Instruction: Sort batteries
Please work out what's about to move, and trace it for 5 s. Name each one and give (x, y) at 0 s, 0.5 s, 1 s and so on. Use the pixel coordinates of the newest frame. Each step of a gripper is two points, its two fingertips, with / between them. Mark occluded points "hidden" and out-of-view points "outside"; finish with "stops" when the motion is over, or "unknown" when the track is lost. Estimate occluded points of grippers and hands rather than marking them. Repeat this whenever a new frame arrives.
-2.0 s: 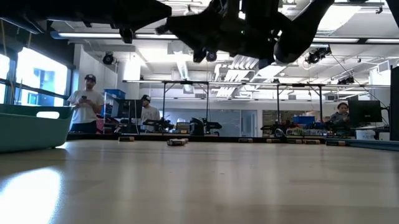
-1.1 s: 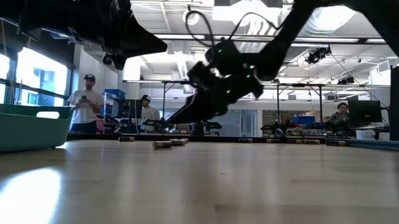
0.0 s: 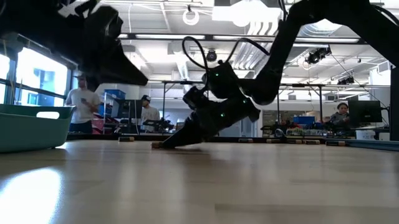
black and copper battery: (162, 145) (164, 128) (165, 111) (165, 108) (165, 110) (165, 112) (165, 112) (166, 112) (157, 107) (111, 82) (72, 93)
robot's left gripper: (146, 82)/(147, 81) (146, 122)/(152, 118) (162, 116)/(165, 113) (165, 111)/(166, 110) (166, 110)/(169, 106) (164, 113)/(165, 112) (162, 118)/(164, 114) (163, 116)/(164, 115) (157, 113)/(157, 112) (91, 76)/(90, 74) outside/(0, 84)
robot's right gripper: (169, 159)/(169, 159) (180, 127)/(179, 127) (170, 111)/(169, 111) (168, 105)/(168, 106) (170, 112)/(169, 112) (170, 113)/(169, 114) (169, 113)/(168, 113) (169, 113)/(169, 114) (174, 119)/(173, 123) (176, 124)/(179, 128) (176, 123)/(179, 127)

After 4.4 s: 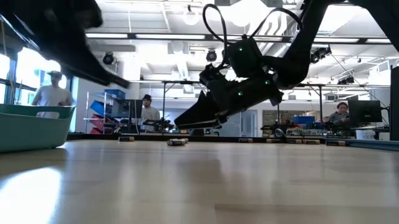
black and copper battery: (118, 80) (80, 90) (41, 101) (10, 109) hidden hidden hidden hidden hidden hidden hidden
black and copper battery: (176, 142) (176, 142) (176, 142) (176, 142) (176, 142) (176, 142) (177, 143) (177, 143) (186, 144) (188, 144) (170, 144)
black and copper battery: (178, 141) (178, 141) (178, 141) (178, 141) (178, 141) (178, 141) (178, 141) (178, 141) (178, 141) (178, 141) (170, 141)
robot's left gripper: (111, 83)/(110, 82) (5, 70)/(5, 69) (13, 100)/(16, 100) (15, 102)/(23, 102) (96, 66)/(104, 60) (134, 86)/(143, 85) (132, 95)/(140, 94) (130, 93)/(137, 92) (130, 92)/(137, 91) (130, 92)/(137, 91) (124, 93)/(131, 92)
robot's right gripper: (176, 124)/(179, 128) (176, 123)/(179, 127) (177, 124)/(179, 129) (176, 125)/(179, 130) (182, 138)/(185, 139) (185, 129)/(187, 127) (168, 142)/(168, 137) (172, 144)/(173, 139) (185, 145)/(183, 142) (201, 160)/(199, 158) (183, 159)/(183, 159)

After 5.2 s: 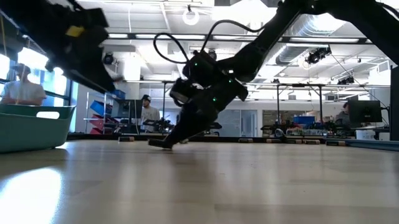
black and copper battery: (160, 144) (145, 123) (132, 105) (154, 97) (195, 90) hidden hidden hidden hidden hidden hidden
black and copper battery: (165, 141) (148, 140) (132, 139) (120, 139) (116, 138) stops
robot's left gripper: (108, 91)/(115, 91) (99, 87)/(106, 86) (109, 87)/(116, 88) (111, 98)/(120, 100) (122, 83)/(132, 84) (124, 80)/(134, 80) (129, 76)/(141, 74) (129, 77)/(141, 75) (129, 81)/(140, 78) (137, 44)/(146, 37) (136, 33)/(144, 24)
robot's right gripper: (166, 148)/(165, 148) (159, 145)/(159, 145) (136, 103)/(136, 103) (150, 101)/(150, 100) (258, 80)/(258, 81) outside outside outside outside outside outside

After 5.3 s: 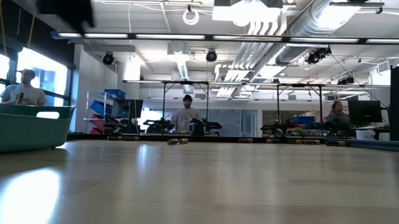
robot's left gripper: (90, 35)/(97, 27) (2, 91)/(17, 90) outside/(16, 123) outside/(12, 142) outside/(10, 141) (3, 120)/(7, 120) (26, 101)/(29, 100) (1, 131)/(17, 131) (1, 139)/(12, 139) (3, 139)/(13, 139) (3, 134)/(11, 135)
robot's right gripper: outside (313, 35)/(312, 36) (310, 39)/(309, 38) (309, 38)/(309, 38) (309, 37)/(309, 38) (309, 37)/(309, 38) (313, 40)/(312, 39) stops

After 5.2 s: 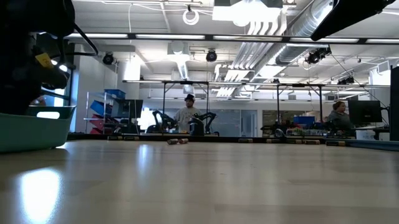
robot's left gripper: (3, 134)/(8, 134) (7, 119)/(7, 119) (11, 108)/(16, 108) (2, 136)/(14, 137) (7, 135)/(10, 135) (114, 48)/(116, 46) outside outside outside (241, 5)/outside (238, 27)/(244, 13)
robot's right gripper: (312, 39)/(312, 39) (312, 39)/(312, 39) (312, 40)/(312, 39) (312, 39)/(312, 39) (312, 39)/(312, 39) (311, 38)/(310, 38) (263, 17)/(261, 28) outside outside (301, 17)/(301, 20) outside

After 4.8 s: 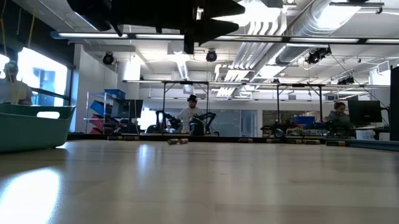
robot's left gripper: (238, 25)/(244, 11) (238, 27)/(244, 13) (238, 27)/(244, 12) (218, 26)/(224, 14) (132, 60)/(137, 54) (64, 112)/(72, 109) (1, 103)/(12, 105) outside outside/(13, 139) (6, 137)/(21, 138) outside/(10, 141)
robot's right gripper: outside outside outside outside (293, 38)/(285, 50) (249, 54)/(246, 67) (237, 47)/(237, 60) (231, 45)/(233, 54) (232, 48)/(234, 56) (233, 51)/(234, 60) (233, 47)/(233, 57)

